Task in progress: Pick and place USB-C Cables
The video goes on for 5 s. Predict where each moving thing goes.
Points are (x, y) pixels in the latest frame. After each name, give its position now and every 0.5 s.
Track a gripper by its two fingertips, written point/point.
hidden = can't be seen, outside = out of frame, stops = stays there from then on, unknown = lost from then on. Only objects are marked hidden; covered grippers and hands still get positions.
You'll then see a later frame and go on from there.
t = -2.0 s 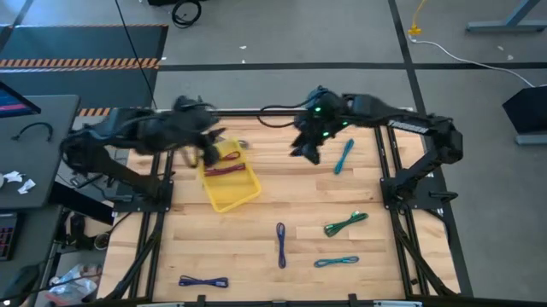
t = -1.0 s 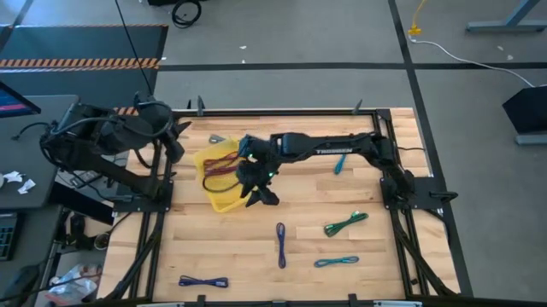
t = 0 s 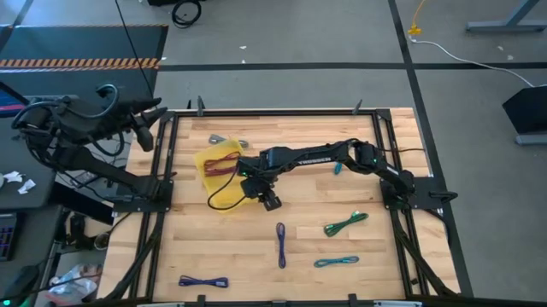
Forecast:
yellow plastic tray: (227, 176) (242, 182) (254, 186) (259, 184) (264, 173) (268, 167) (268, 168) (269, 166) (274, 168) (277, 171) (278, 174)
red coiled cable: (222, 159) (233, 166) (241, 171) (248, 169) (258, 157) (264, 149) (264, 149) (265, 147) (275, 148) (280, 151) (280, 154)
maroon coiled cable: (225, 170) (237, 177) (247, 183) (253, 180) (261, 168) (266, 160) (266, 161) (267, 160) (274, 160) (279, 162) (279, 166)
robot's right gripper: (259, 202)/(256, 195) (273, 198)/(273, 197) (290, 204)/(290, 204) (294, 195)/(293, 192) (297, 200)/(295, 194) (288, 201)/(286, 195) (279, 202)/(278, 196) (282, 197)/(282, 195) (282, 199)/(282, 198) (286, 206)/(286, 206) (281, 210)/(281, 204)

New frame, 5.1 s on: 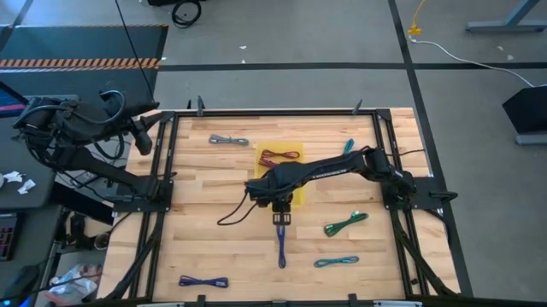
grey coiled cable: (228, 141) (228, 141) (228, 141) (228, 141) (228, 141) (228, 141) (228, 141) (228, 141) (243, 147) (261, 153) (276, 158)
robot's left gripper: (162, 106)/(167, 113) (161, 110)/(167, 117) (198, 131)/(202, 136) (236, 136)/(239, 140) (229, 134)/(230, 140) (230, 136)/(229, 141) (231, 133)/(231, 141) (230, 137)/(229, 146) (228, 146)/(228, 148) (251, 144)/(251, 144) (278, 164)/(278, 164)
robot's right gripper: (280, 208)/(280, 200) (297, 167)/(300, 160) (315, 132)/(319, 126) (329, 134)/(330, 125) (333, 126)/(334, 117) (327, 112)/(329, 104) (326, 111)/(328, 103) (326, 112)/(328, 104) (326, 113)/(328, 105) (327, 116)/(329, 108) (328, 118)/(330, 110)

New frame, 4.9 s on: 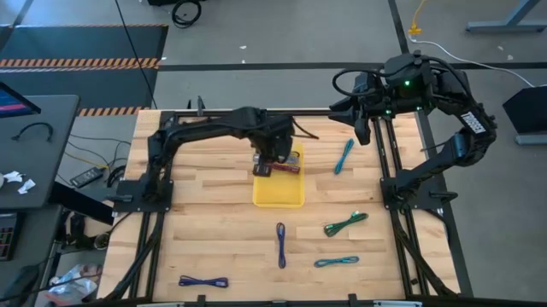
robot's left gripper: (275, 159)/(275, 160) (277, 163)/(276, 164) (278, 153)/(278, 154) (278, 158)/(278, 159) (274, 161)/(274, 162) (270, 152)/(270, 160) (262, 114)/(265, 124) (232, 88)/(238, 99) (230, 91)/(235, 102) stops
robot's right gripper: (328, 118)/(330, 110) (328, 118)/(329, 110) (328, 119)/(329, 111) (327, 118)/(328, 110) (327, 122)/(328, 114) (329, 125)/(329, 117) (332, 138)/(334, 131) (336, 186)/(339, 180) (346, 229)/(350, 221) (349, 224)/(348, 212) (351, 227)/(348, 215)

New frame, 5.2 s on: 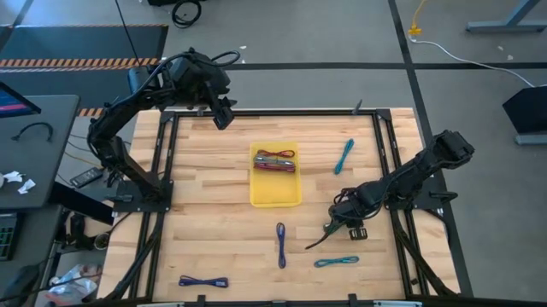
green coiled cable: (345, 222) (337, 207) (304, 161) (276, 169) stops
robot's left gripper: (229, 91)/(236, 101) (229, 92)/(235, 102) (226, 95)/(232, 105) (223, 97)/(229, 108) (223, 97)/(229, 108) (223, 97)/(229, 108) (223, 97)/(229, 108) (224, 97)/(230, 108) (224, 97)/(230, 108) (224, 97)/(230, 108) (199, 106)/(205, 117)
robot's right gripper: (349, 224)/(348, 218) (341, 213)/(341, 212) (301, 161)/(301, 159) (279, 176)/(279, 175) (278, 179)/(278, 178) (280, 170)/(280, 169) (279, 174)/(279, 170) (280, 172)/(281, 164) (282, 146)/(285, 139) (293, 121)/(298, 114) (317, 122)/(321, 115)

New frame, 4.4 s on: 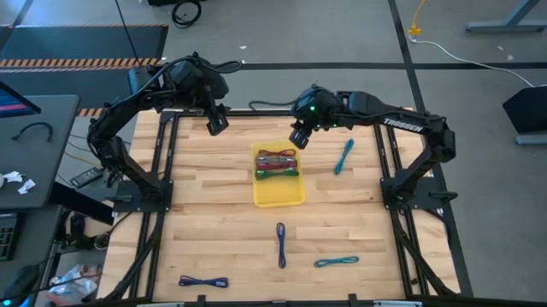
robot's left gripper: (224, 97)/(230, 108) (212, 103)/(217, 115) (181, 145)/(187, 152) (195, 159)/(199, 167) (197, 164)/(200, 172) (198, 168)/(200, 176) (198, 168)/(200, 176) (198, 168)/(200, 176) (196, 162)/(200, 169) stops
robot's right gripper: (291, 125)/(296, 118) (304, 122)/(309, 115) (348, 103)/(354, 96) (359, 83)/(366, 79) (350, 61)/(356, 58) (338, 52)/(344, 49) (319, 59)/(325, 56) (295, 72)/(302, 69) (259, 82)/(264, 81) (251, 103)/(251, 99) (285, 123)/(288, 121)

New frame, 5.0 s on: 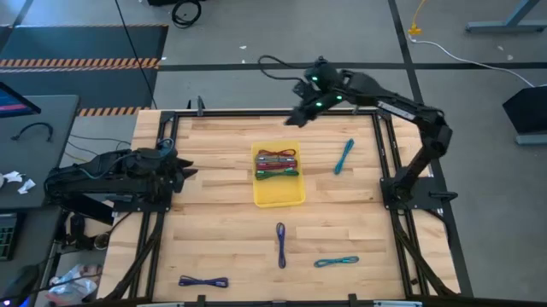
teal coiled cable: (344, 157) (344, 157) (344, 157) (344, 157) (344, 157) (342, 157) (315, 135) (292, 145) (275, 179) (278, 171) (280, 173)
robot's right gripper: (285, 123)/(288, 121) (343, 129)/(350, 127) (352, 155)/(360, 155) (338, 155)/(346, 157) (338, 157)/(346, 160) (338, 161)/(340, 161) (308, 141)/(309, 140) (301, 152)/(301, 150) (280, 182)/(279, 181) (285, 174)/(285, 172) (285, 177)/(285, 176)

